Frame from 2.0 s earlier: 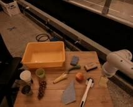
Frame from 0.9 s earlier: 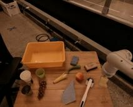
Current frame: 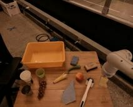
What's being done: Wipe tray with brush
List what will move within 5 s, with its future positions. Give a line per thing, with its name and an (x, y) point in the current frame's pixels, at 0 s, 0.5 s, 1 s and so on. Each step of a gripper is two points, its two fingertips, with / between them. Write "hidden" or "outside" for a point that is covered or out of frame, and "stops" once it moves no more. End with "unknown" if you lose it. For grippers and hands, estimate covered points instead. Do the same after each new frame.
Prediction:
white dish brush: (87, 91) (87, 91) (87, 91) (87, 91) (87, 91) (87, 91) (87, 91) (86, 91) (85, 89) (87, 84) (89, 71)
grey cloth: (69, 94) (69, 94) (69, 94) (69, 94) (69, 94) (69, 94) (69, 94) (69, 94) (68, 93) (66, 90) (66, 89)
robot's right gripper: (100, 85)/(101, 71) (99, 84)/(99, 69) (93, 88)/(89, 73) (94, 97)/(84, 82) (94, 97)/(83, 83) (93, 96)/(84, 83) (92, 97)/(82, 83) (87, 95)/(81, 87) (85, 91)/(84, 90) (87, 85)/(87, 85) (92, 72)/(91, 71)

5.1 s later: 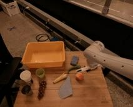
white dish brush: (89, 68) (86, 60) (86, 60) (78, 53) (63, 46) (55, 43) (53, 44) (47, 48) (42, 50) (39, 52) (39, 52)
robot's right gripper: (91, 67)/(90, 67) (89, 60)/(88, 59) (88, 60)/(88, 59) (80, 53)/(79, 52) (65, 46)/(64, 45) (58, 43)/(57, 42) (57, 44)/(56, 43) (48, 48)/(48, 47) (42, 51)/(41, 51) (40, 52)/(39, 52) (40, 53)/(40, 53)

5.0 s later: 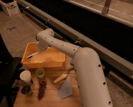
white dish brush: (39, 52) (40, 55) (45, 57) (47, 55) (44, 55) (42, 57) (44, 56) (43, 56) (41, 57) (46, 58) (46, 56)
robot's right gripper: (40, 53)/(40, 53) (41, 56)/(40, 55) (45, 58)/(45, 57) (48, 57)/(48, 56) (43, 56)/(43, 56) (41, 58)/(40, 57) (47, 59)/(46, 58) (43, 56)/(43, 55) (40, 59)/(39, 58) (47, 60)/(47, 60) (48, 57)/(48, 57)

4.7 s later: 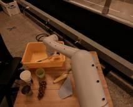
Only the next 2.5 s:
white dish brush: (49, 57) (45, 56) (38, 58) (41, 57) (45, 55) (47, 54)
robot's right gripper: (49, 59)/(49, 59) (45, 57)/(45, 56) (37, 60)/(37, 60) (42, 61)/(41, 61) (50, 58)/(49, 58) (46, 56)/(45, 55)

